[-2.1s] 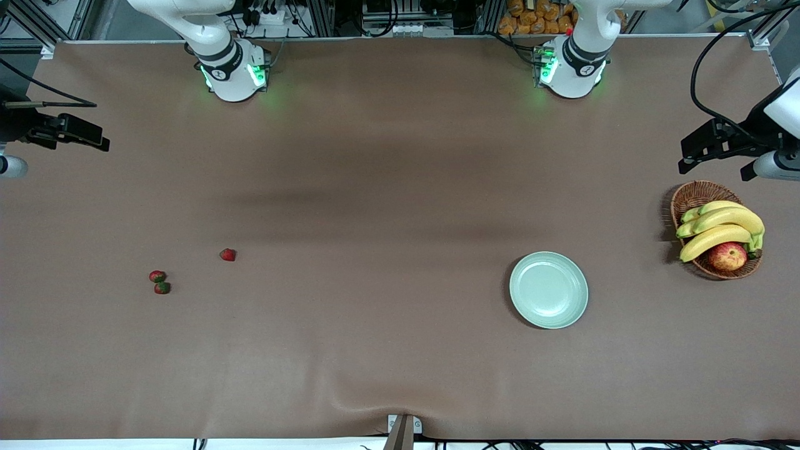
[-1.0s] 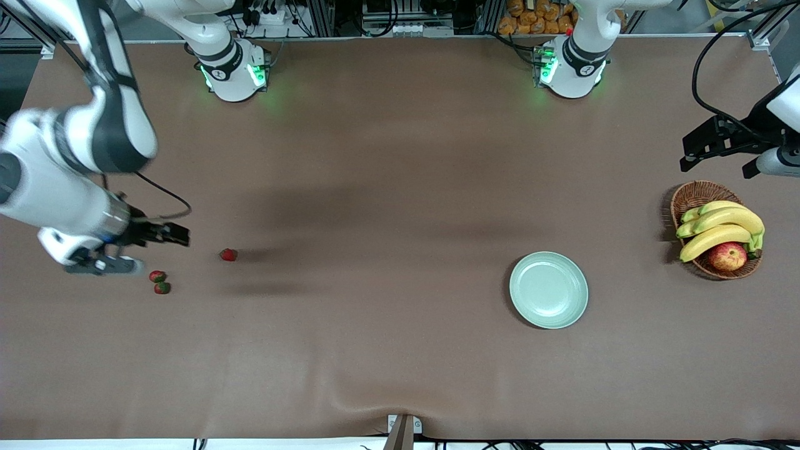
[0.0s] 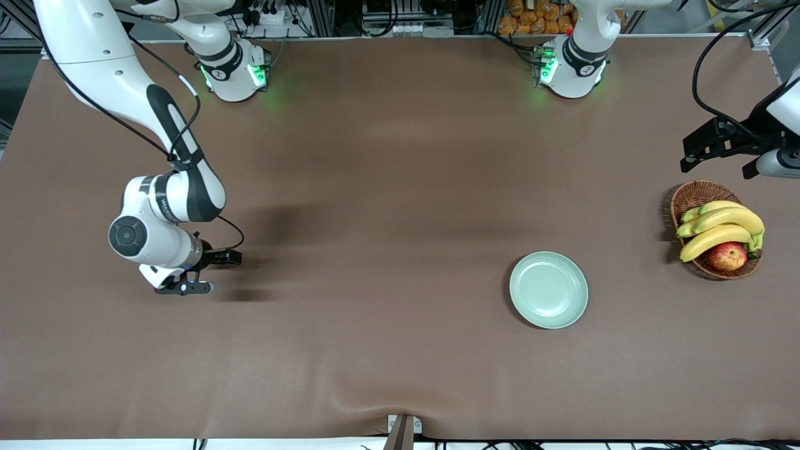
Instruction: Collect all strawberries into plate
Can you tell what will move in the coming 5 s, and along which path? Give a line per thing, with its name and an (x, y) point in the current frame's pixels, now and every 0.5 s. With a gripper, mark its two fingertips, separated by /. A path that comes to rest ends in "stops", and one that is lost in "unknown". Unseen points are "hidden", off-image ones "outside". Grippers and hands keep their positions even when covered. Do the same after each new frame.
robot's right gripper: (205, 262)/(237, 261) (211, 259)/(242, 258) (223, 258)/(238, 258) (226, 260)/(235, 260) (245, 265)/(254, 264) (324, 241)/(332, 240) (380, 233)/(388, 232) (372, 249)/(394, 248) (265, 265)/(295, 268) (172, 280)/(207, 276) (138, 291)/(173, 282)

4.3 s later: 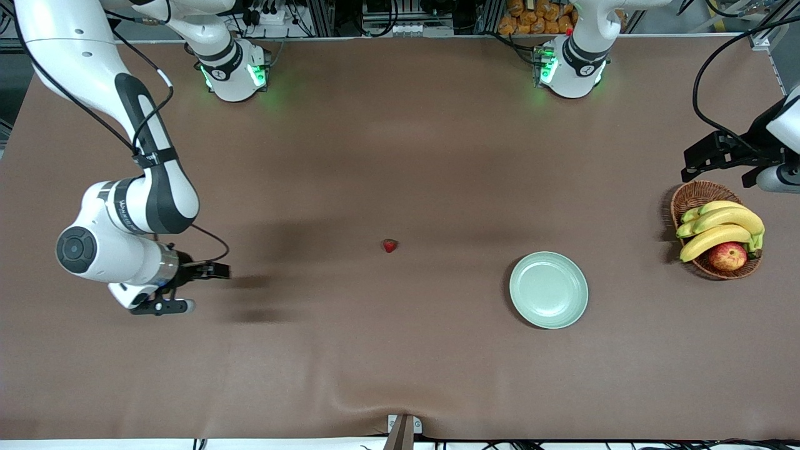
robot's left gripper: (685, 178)/(742, 182) (691, 179)/(747, 183) (692, 179)/(748, 183) (700, 180)/(756, 182) (701, 181)/(757, 183) (702, 181)/(758, 183) (700, 181)/(756, 183) (688, 184)/(743, 186) (683, 184)/(738, 187) (673, 188)/(726, 192) (535, 215)/(582, 216)
robot's right gripper: (194, 277)/(228, 275) (141, 290)/(176, 282) (138, 296)/(172, 287) (144, 295)/(176, 286) (154, 296)/(178, 288) (159, 296)/(173, 290) (151, 299)/(174, 289) (153, 297)/(170, 289) (151, 297)/(171, 287) (151, 295)/(172, 284) (157, 292)/(170, 285)

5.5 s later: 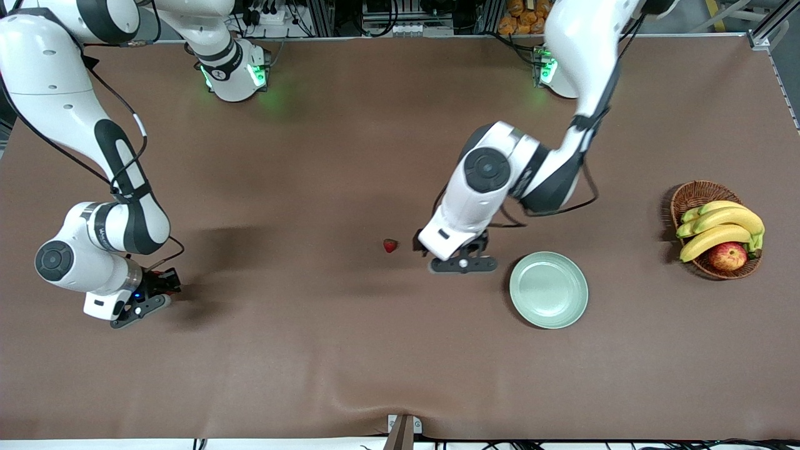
red strawberry: (390, 246) hidden hidden hidden hidden hidden hidden hidden (542, 289) hidden (538, 286)
robot's left gripper: (423, 254)/(461, 254) (389, 258)/(423, 262) (377, 250)/(408, 255) (374, 247)/(405, 252) (381, 249)/(392, 250) (410, 271)/(421, 270) (538, 305)/(548, 298) (556, 303)/(565, 296) (545, 303)/(560, 290) (501, 302)/(528, 281) (418, 278)/(450, 264)
robot's right gripper: (166, 295)/(178, 289) (204, 281)/(216, 276) (230, 271)/(241, 267) (243, 267)/(255, 263) (276, 257)/(288, 255) (303, 249)/(315, 246) (351, 242)/(363, 241) (386, 234)/(400, 235) (368, 245)/(397, 249) (293, 258)/(323, 263) (194, 276)/(225, 272)

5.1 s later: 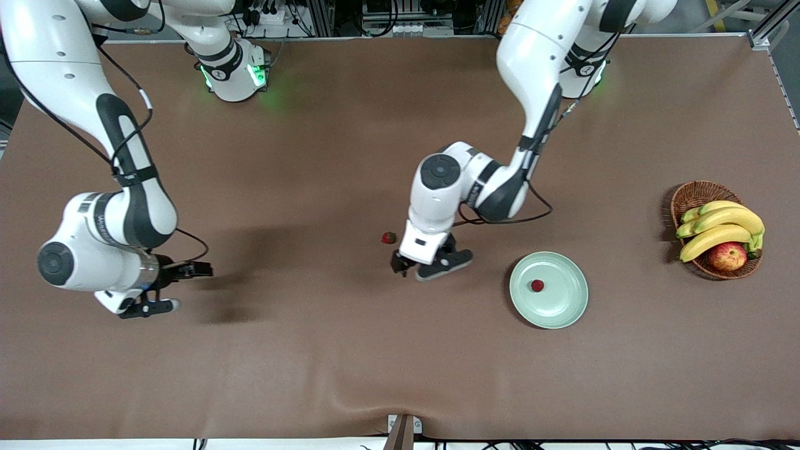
robot's left gripper: (406, 275)/(438, 262) (366, 254)/(398, 250) (365, 245)/(397, 245) (370, 242)/(401, 241) (380, 244)/(392, 243) (406, 271)/(418, 267) (499, 322)/(509, 313) (585, 335)/(592, 323) (557, 311)/(564, 300) (550, 313)/(566, 290) (513, 309)/(536, 282)
robot's right gripper: (181, 277)/(212, 272) (137, 288)/(171, 275) (130, 290)/(162, 275) (139, 284)/(168, 270) (149, 280)/(166, 272) (156, 278)/(166, 273) (194, 279)/(205, 275) (291, 250)/(302, 249) (348, 239)/(358, 239) (375, 235)/(395, 238) (345, 245)/(373, 252)

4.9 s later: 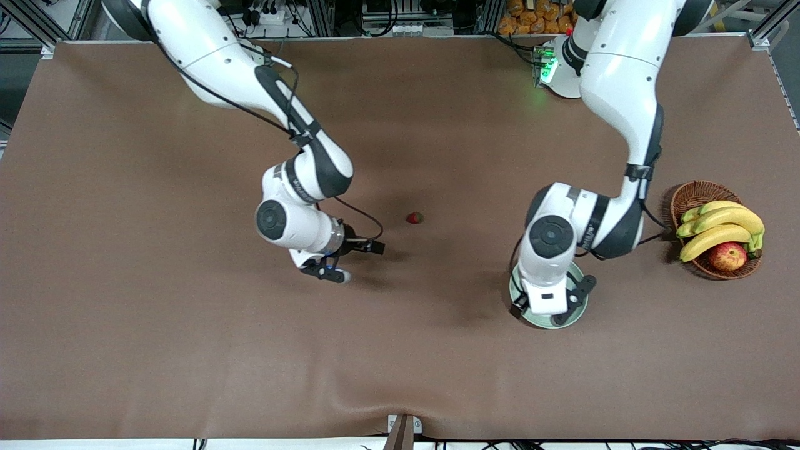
red strawberry: (414, 217) (399, 210) hidden hidden hidden hidden hidden hidden hidden hidden (562, 284)
robot's left gripper: (522, 311)/(544, 284) (445, 277)/(469, 253) (393, 238)/(421, 220) (385, 225)/(413, 210) (380, 217)/(409, 205) (384, 218)/(412, 206) (388, 217)/(405, 210) (396, 218)/(405, 214) (476, 277)/(483, 268) (557, 296)/(561, 286) (566, 293)/(572, 279)
robot's right gripper: (352, 243)/(381, 249) (252, 250)/(286, 253) (136, 215)/(180, 214) (32, 170)/(85, 166) (27, 157)/(79, 153) (38, 147)/(87, 145) (40, 156)/(89, 154) (42, 163)/(90, 161) (45, 163)/(93, 164) (54, 164)/(100, 164) (53, 165)/(100, 165)

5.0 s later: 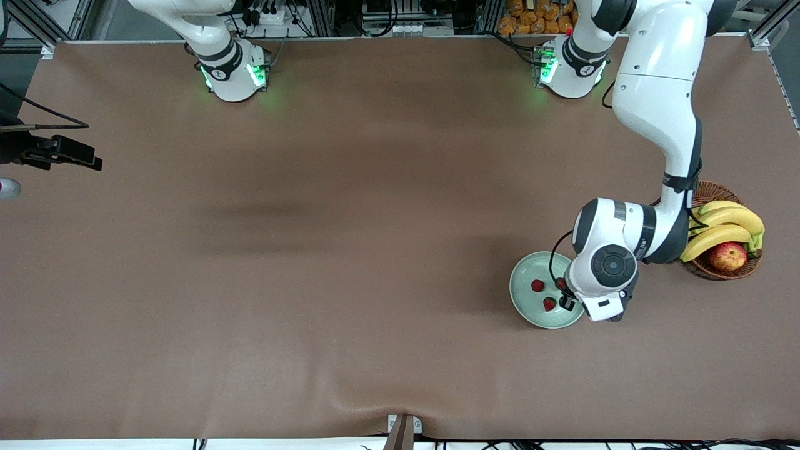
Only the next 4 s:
robot's left gripper: (566, 293)/(572, 279) (585, 302)/(605, 271) (630, 267)/(663, 240) (676, 189)/(727, 175) (680, 159)/(733, 156) (674, 150)/(730, 154) stops

